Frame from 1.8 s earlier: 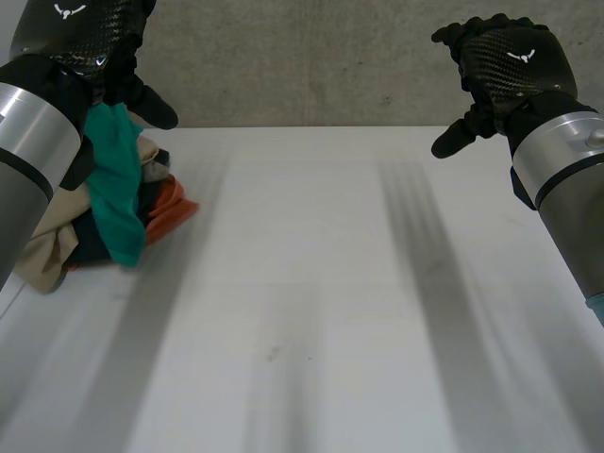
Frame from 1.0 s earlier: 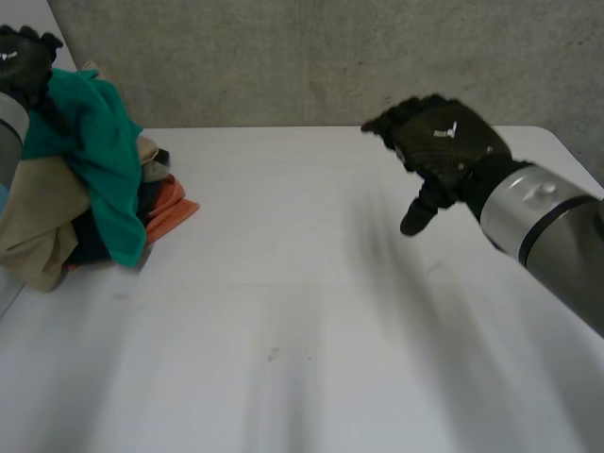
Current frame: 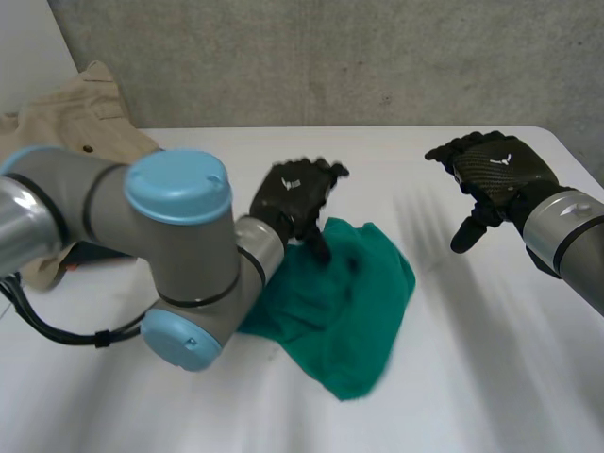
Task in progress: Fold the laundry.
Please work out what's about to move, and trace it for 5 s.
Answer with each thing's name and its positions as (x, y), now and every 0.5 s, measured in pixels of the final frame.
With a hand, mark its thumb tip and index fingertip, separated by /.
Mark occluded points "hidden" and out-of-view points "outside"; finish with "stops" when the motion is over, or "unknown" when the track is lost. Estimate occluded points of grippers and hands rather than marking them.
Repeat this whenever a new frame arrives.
green towel: (330, 302) (333, 302) (335, 302) (338, 289) (343, 272) (347, 279) (351, 285) (357, 277) (389, 223) (366, 237) (365, 234)
left robot hand: (325, 260)/(345, 173) (263, 303)/(285, 235) (226, 323)/(247, 271) (227, 296)/(246, 241) (233, 272)/(251, 211) (244, 288)/(260, 242) (255, 303)/(268, 274) (241, 266)/(254, 243) (247, 262)/(261, 236) (264, 250)/(278, 222) (250, 215)/(263, 190)
right robot hand: (456, 247)/(428, 157) (430, 309)/(402, 229) (414, 344)/(388, 277) (418, 299)/(394, 246) (423, 242)/(400, 199) (414, 258)/(397, 217) (406, 275)/(394, 234) (413, 257)/(402, 216) (424, 164)/(410, 127) (436, 245)/(407, 181) (463, 240)/(435, 183)

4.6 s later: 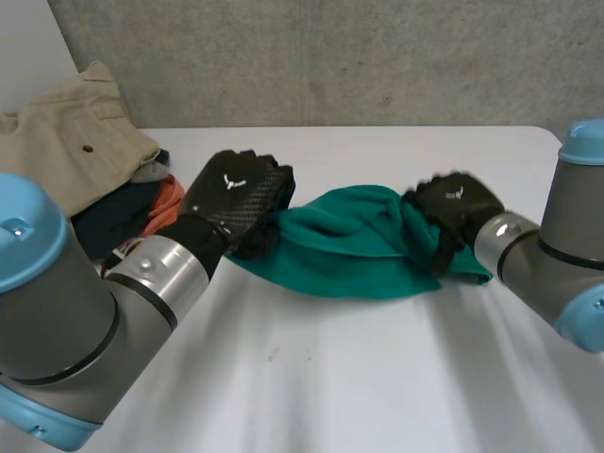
green towel: (359, 243) (367, 231) (375, 219) (377, 175) (374, 139) (379, 235) (361, 220) (367, 202) (388, 156) (392, 114) (380, 152)
left robot hand: (267, 246)/(281, 219) (245, 207)/(258, 183) (223, 167)/(235, 147) (203, 126)/(214, 106) (208, 145)/(220, 120) (234, 200)/(247, 174) (244, 156)/(257, 126) (208, 117)/(219, 92) (159, 52)/(168, 41) (169, 32)/(179, 29) (178, 111)/(188, 100)
right robot hand: (439, 271)/(406, 200) (469, 233)/(443, 179) (500, 195)/(480, 157) (522, 148)/(508, 122) (515, 148)/(502, 106) (498, 251)/(484, 193) (475, 279)/(465, 237) (526, 218)/(520, 191) (602, 93)/(602, 75) (591, 36)/(588, 30) (560, 126)/(548, 106)

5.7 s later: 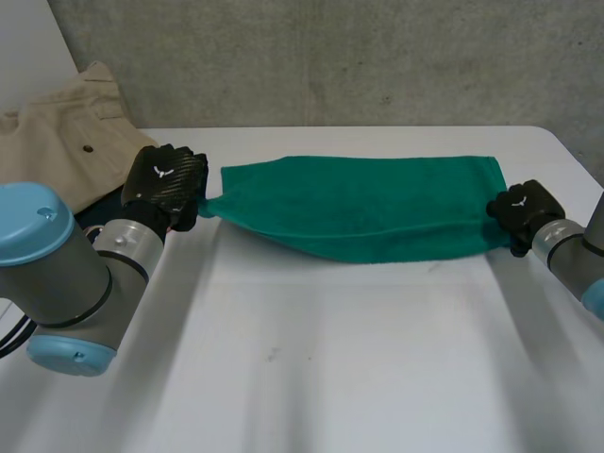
green towel: (363, 206) (385, 242) (406, 277) (401, 266) (408, 267) (453, 270) (416, 266) (394, 272) (374, 279) (349, 284) (354, 288)
left robot hand: (192, 222)/(202, 201) (202, 234)/(218, 209) (213, 245)/(233, 217) (243, 208)/(264, 170) (238, 220)/(265, 144) (237, 235)/(265, 157) (228, 240)/(255, 156) (262, 243)/(295, 156) (277, 243)/(312, 153) (273, 240)/(304, 148) (298, 296)/(316, 214)
right robot hand: (516, 251)/(492, 211) (547, 260)/(523, 226) (578, 269)/(554, 242) (557, 243)/(535, 197) (602, 276)/(583, 229) (602, 274)/(601, 243) (417, 240)/(400, 211) (435, 288)/(406, 225) (423, 317)/(385, 239) (349, 317)/(302, 244) (382, 314)/(352, 245)

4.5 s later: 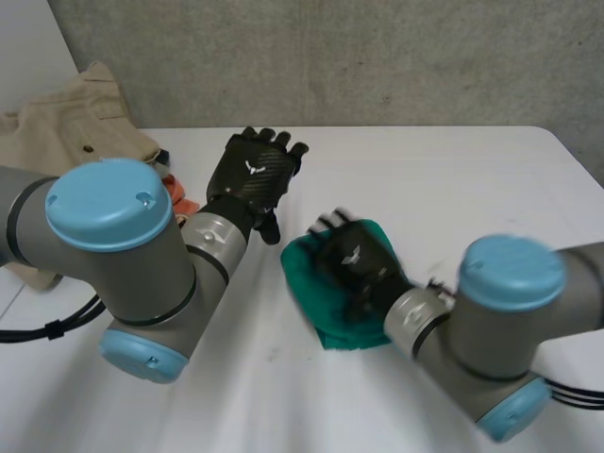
green towel: (349, 284) (354, 288) (355, 289) (353, 284) (415, 248) (532, 184) (538, 186) (544, 188) stops
tan shorts: (64, 172) (64, 172) (64, 172) (64, 172) (64, 172) (64, 171) (64, 170) (64, 168) (137, 198) (257, 249) (282, 260)
left robot hand: (273, 240)/(304, 148) (298, 296)/(316, 214) (328, 295)/(359, 211) (358, 250)/(426, 157) (374, 252)/(450, 153) (359, 226)/(432, 122) (236, 199)/(277, 124) (112, 171)/(122, 127) (146, 190)/(154, 144) (285, 240)/(309, 173) (240, 237)/(253, 150)
right robot hand: (349, 317)/(302, 244) (382, 314)/(352, 245) (407, 323)/(387, 250) (411, 324)/(393, 258) (459, 265)/(446, 226) (565, 200)/(552, 167) (531, 250)/(506, 199) (498, 300)/(459, 231) (488, 310)/(447, 230) (494, 292)/(457, 207) (449, 303)/(418, 215)

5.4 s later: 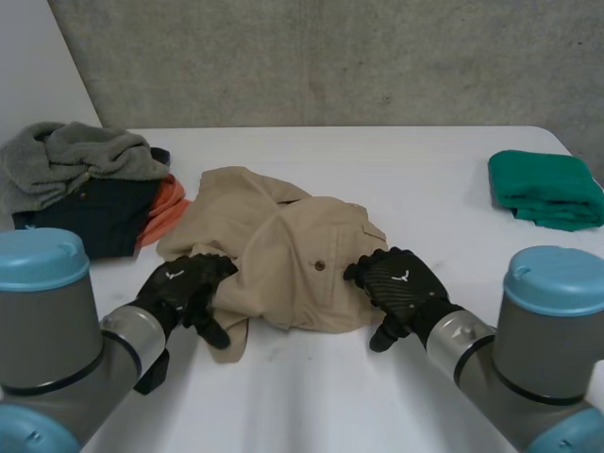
tan shorts: (276, 257) (274, 238) (260, 264) (264, 268) (276, 214) (302, 156) (315, 179) (328, 203) (330, 208) (330, 205) (342, 245)
left robot hand: (224, 344)/(234, 269) (228, 245)/(229, 210) (238, 193)/(248, 160) (253, 212)/(263, 182) (233, 156)/(245, 115) (206, 113)/(219, 57) (219, 205)/(234, 152) (233, 298)/(250, 246) (246, 315)/(259, 271) (246, 287)/(256, 261) (218, 286)/(231, 260)
right robot hand: (376, 346)/(346, 276) (380, 270)/(362, 219) (381, 284)/(356, 206) (348, 327)/(339, 265) (404, 173)/(387, 148) (498, 54)/(466, 38) (468, 167)/(439, 132) (439, 280)/(412, 226) (422, 288)/(402, 241) (421, 255)/(406, 223) (471, 282)/(442, 250)

